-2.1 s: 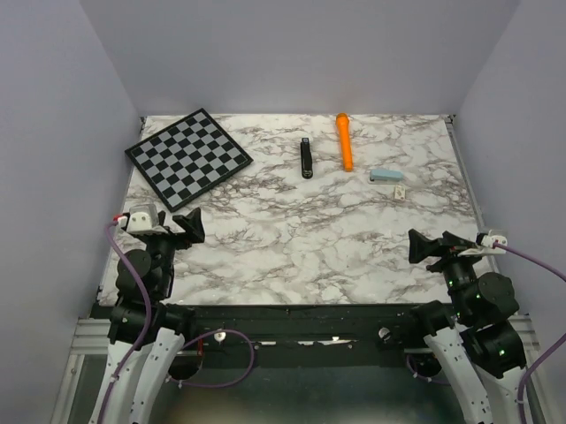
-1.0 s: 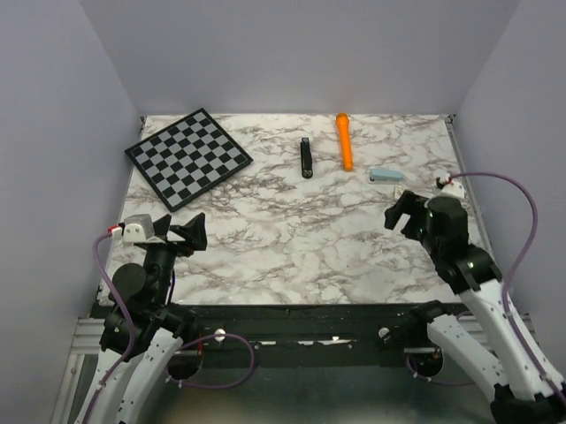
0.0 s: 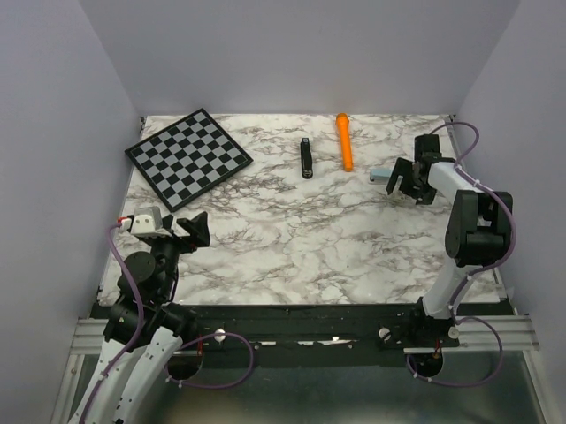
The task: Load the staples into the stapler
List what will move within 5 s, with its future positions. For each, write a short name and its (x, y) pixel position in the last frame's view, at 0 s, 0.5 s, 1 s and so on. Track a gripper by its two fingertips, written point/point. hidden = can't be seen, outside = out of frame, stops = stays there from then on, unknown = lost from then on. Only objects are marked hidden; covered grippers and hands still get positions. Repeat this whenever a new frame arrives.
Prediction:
small white staple box sleeve: (400, 192) (400, 192) (400, 192) (400, 192) (400, 192) hidden hidden hidden hidden (295, 267) (295, 267)
robot's left gripper: (172, 215)/(204, 212) (172, 215)/(204, 211) (171, 215)/(203, 211) (171, 215)/(203, 211) (171, 215)/(203, 211) (173, 214)/(205, 212) (183, 213)/(214, 214) (196, 212)/(226, 216) (214, 222)/(241, 222) (226, 233)/(252, 232) (243, 251)/(267, 248)
robot's right gripper: (390, 194)/(415, 203) (388, 190)/(408, 197) (388, 192)/(405, 197) (391, 193)/(403, 196) (391, 198)/(399, 200) (355, 223)/(363, 223) (308, 265)/(314, 261) (292, 278)/(298, 268) (295, 278)/(305, 263) (299, 278)/(312, 265) (304, 272)/(319, 260)

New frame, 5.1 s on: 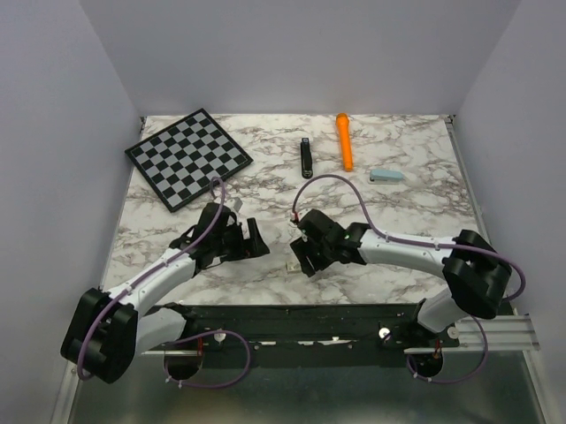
robot's left gripper: (246, 253)/(269, 250) (263, 259)/(281, 257) (270, 262)/(283, 260) (275, 264)/(286, 262) (279, 265)/(283, 265) (282, 264)/(283, 264) (280, 265)/(283, 265) (282, 266)/(282, 266) (280, 264)/(280, 264) stops
robot's right gripper: (303, 270)/(319, 259) (306, 267)/(317, 266) (302, 265)/(308, 265) (301, 266)/(302, 266) stops

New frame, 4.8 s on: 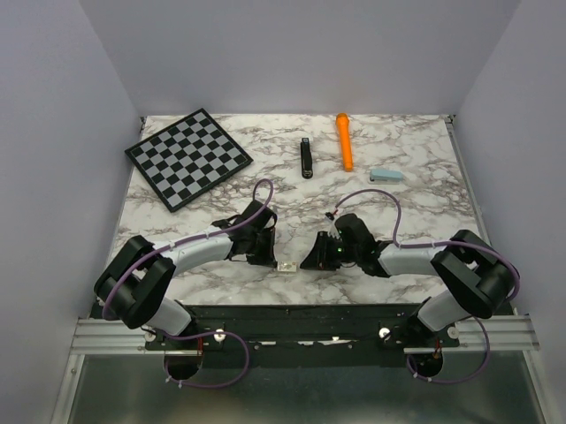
grey tray of staples: hidden hidden hidden (285, 266) (282, 265) (282, 265) (282, 265) (280, 263) (277, 264) (274, 263) (272, 264)
robot's left gripper: (276, 265)/(276, 265) (276, 265)/(276, 265) (276, 264)/(276, 264) (275, 264)/(275, 264) (272, 264)/(272, 264) (272, 264)/(272, 264) (272, 264)/(272, 264) (271, 260)/(271, 260) (267, 262)/(267, 262) (264, 262)/(264, 262) (259, 261)/(264, 261)
robot's right gripper: (301, 266)/(305, 266) (295, 264)/(300, 265) (293, 267)/(294, 267) (298, 265)/(298, 265) (297, 264)/(299, 265) (291, 263)/(294, 265) (290, 264)/(291, 265) (292, 265)/(292, 265) (298, 266)/(298, 266) (304, 267)/(304, 267) (304, 267)/(309, 270)

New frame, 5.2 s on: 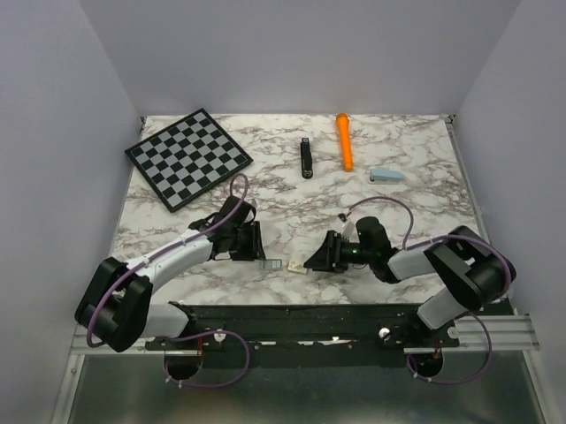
light blue stapler: (386, 176) (386, 176) (386, 176) (386, 176) (386, 176) (390, 179) (373, 199) (341, 228) (325, 247) stops
robot's left gripper: (254, 258)/(265, 257) (218, 229)/(247, 226) (182, 212)/(215, 210) (177, 211)/(211, 209) (172, 211)/(206, 208) (173, 210)/(206, 207) (171, 210)/(204, 206) (174, 206)/(208, 204) (178, 204)/(212, 204) stops
robot's right gripper: (305, 264)/(313, 267) (326, 206)/(350, 211) (376, 161)/(402, 173) (372, 165)/(396, 160) (365, 176)/(384, 164) (371, 180)/(384, 172) (373, 185)/(380, 181) (325, 222)/(331, 216) (306, 245)/(311, 238) (305, 249)/(315, 234) (308, 242)/(317, 231)

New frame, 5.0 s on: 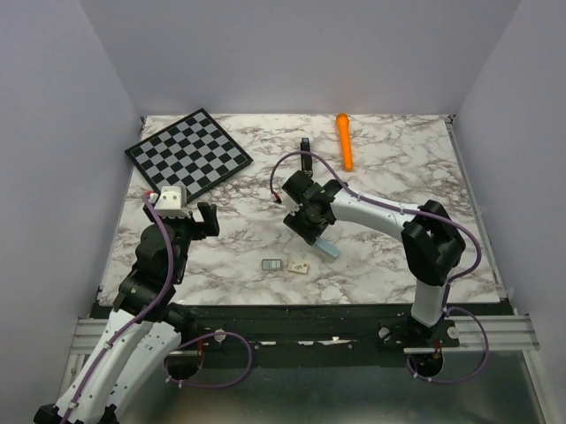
light blue stapler: (324, 246) (321, 242) (317, 237) (311, 232) (305, 230) (302, 229) (301, 228) (293, 223) (284, 217) (289, 219) (290, 219)
robot's left gripper: (180, 204)/(213, 204) (179, 204)/(213, 204) (204, 204)/(235, 210) (251, 210)/(272, 217) (273, 211)/(286, 214) (282, 215)/(288, 216) (284, 217)/(289, 218) (267, 207)/(267, 207) (258, 206)/(258, 206) (263, 208)/(263, 208) (265, 218)/(265, 218)
robot's right gripper: (308, 242)/(317, 231) (310, 245)/(316, 237) (308, 236)/(312, 229) (299, 229)/(302, 221) (293, 224)/(296, 216) (291, 226)/(294, 218) (290, 225)/(293, 217) (289, 218)/(293, 210) (300, 218)/(305, 211) (304, 207)/(310, 200) (304, 209)/(310, 203)

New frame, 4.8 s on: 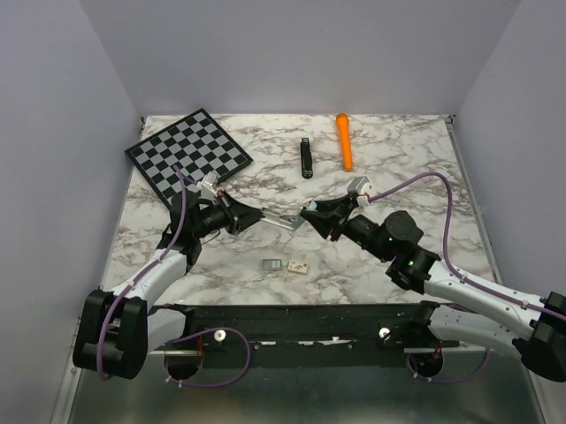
light blue stapler: (290, 218) (290, 222) (313, 184) (305, 195) (293, 214) (292, 220) (291, 223) stops
robot's left gripper: (264, 213)/(264, 213) (266, 219)/(266, 218) (245, 236)/(253, 223) (231, 186)/(250, 189) (263, 196)/(276, 226) (291, 210)/(295, 226) (296, 223)/(296, 226) (293, 219)/(295, 237) (289, 219)/(291, 240) (293, 225)/(294, 238) (293, 226)/(293, 234)
robot's right gripper: (304, 206)/(310, 199) (305, 210)/(311, 203) (339, 169)/(347, 161) (317, 193)/(323, 184) (303, 209)/(306, 198) (299, 219)/(301, 208) (297, 220)/(299, 209) stops

